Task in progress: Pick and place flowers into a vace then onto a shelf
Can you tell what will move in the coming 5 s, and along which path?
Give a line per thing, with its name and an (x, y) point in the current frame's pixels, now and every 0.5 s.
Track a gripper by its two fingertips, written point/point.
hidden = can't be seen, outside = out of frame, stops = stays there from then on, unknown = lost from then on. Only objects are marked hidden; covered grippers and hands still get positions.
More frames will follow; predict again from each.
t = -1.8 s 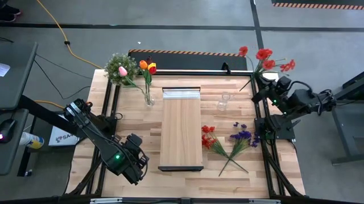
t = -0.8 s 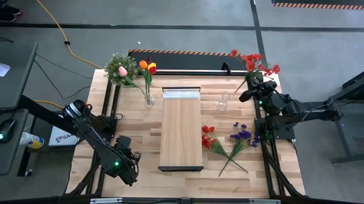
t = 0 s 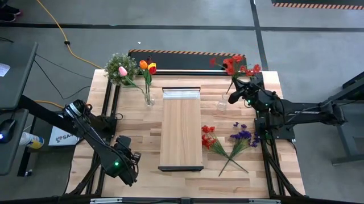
sparse red poppy sprig: (234, 69) (233, 71) (229, 74) (226, 75) (224, 81) (222, 88) stops
robot's right gripper: (233, 78)/(233, 78) (233, 81)/(233, 81) (230, 83)/(230, 83) (227, 84)/(228, 83) (225, 86)/(227, 84) (227, 84)/(230, 82) (230, 84)/(232, 82) (236, 81)/(238, 78) (242, 87)/(242, 83) (253, 95)/(251, 91) (260, 94)/(259, 90)

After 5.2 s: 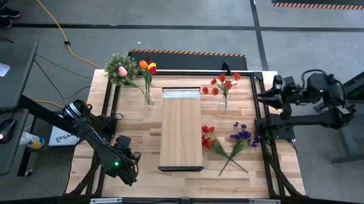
robot's right gripper: (257, 100)/(256, 96) (261, 115)/(262, 113) (257, 119)/(258, 118) (244, 132)/(244, 131) (239, 140)/(238, 137) (236, 151)/(236, 149) (234, 153)/(235, 150) (232, 154)/(233, 151) (227, 157)/(228, 154) (224, 159)/(225, 156) (223, 158)/(224, 156)

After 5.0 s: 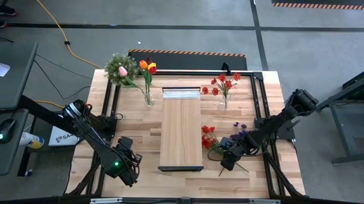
red flower bunch with grassy leaves: (218, 146) (218, 146) (218, 147) (218, 146) (218, 147) (219, 142) (221, 135) (223, 130) (226, 121) (229, 107) (238, 91)
robot's right gripper: (223, 158)/(224, 156) (223, 158)/(224, 155) (224, 157)/(226, 154) (224, 156)/(225, 155) (225, 155)/(225, 155) (226, 150)/(226, 150) (226, 143)/(226, 143) (231, 140)/(231, 140) (232, 135)/(232, 135) (229, 132)/(229, 132) (238, 109)/(238, 109)

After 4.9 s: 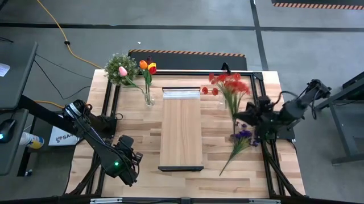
red flower bunch with grassy leaves: (232, 96) (261, 69) (269, 60) (269, 61) (266, 65) (265, 69) (263, 66) (259, 64) (254, 62) (248, 62) (243, 65)
robot's right gripper: (235, 115)/(235, 115) (255, 85)/(255, 85) (260, 76)/(260, 76) (260, 78)/(260, 78) (259, 79)/(259, 79) (255, 82)/(255, 82) (255, 77)/(255, 77) (246, 70)/(246, 70) (241, 70)/(241, 70) (242, 73)/(242, 73) (237, 76)/(237, 76)

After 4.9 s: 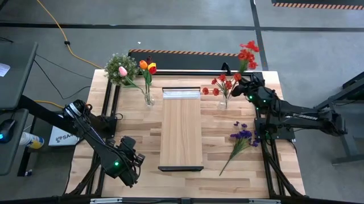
sparse red poppy sprig: (222, 88) (222, 88) (222, 90) (222, 92) (222, 93) (223, 95) stops
red flower bunch with grassy leaves: (243, 65) (241, 66) (237, 68) (235, 69) (234, 70) (233, 70) (230, 73) stops
robot's right gripper: (238, 76)/(238, 76) (235, 77)/(235, 77) (233, 79)/(234, 79) (230, 82)/(231, 82) (230, 82)/(230, 82) (229, 83)/(230, 83) (227, 85)/(229, 84) (228, 86)/(230, 85) (232, 88)/(234, 87) (233, 87)/(235, 86) (230, 85)/(232, 83)

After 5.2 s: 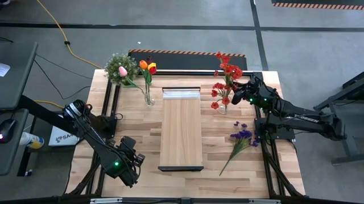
red flower bunch with grassy leaves: (228, 75) (227, 76) (227, 76) (226, 79) (225, 81) stops
robot's right gripper: (230, 83)/(232, 82) (229, 84)/(230, 83) (230, 84)/(230, 84) (230, 86)/(230, 86) (229, 89)/(229, 89) (228, 90)/(229, 90) (231, 92)/(231, 92) (232, 98)/(233, 97) (232, 108)/(232, 108) (233, 116)/(233, 116) (237, 118)/(237, 118)

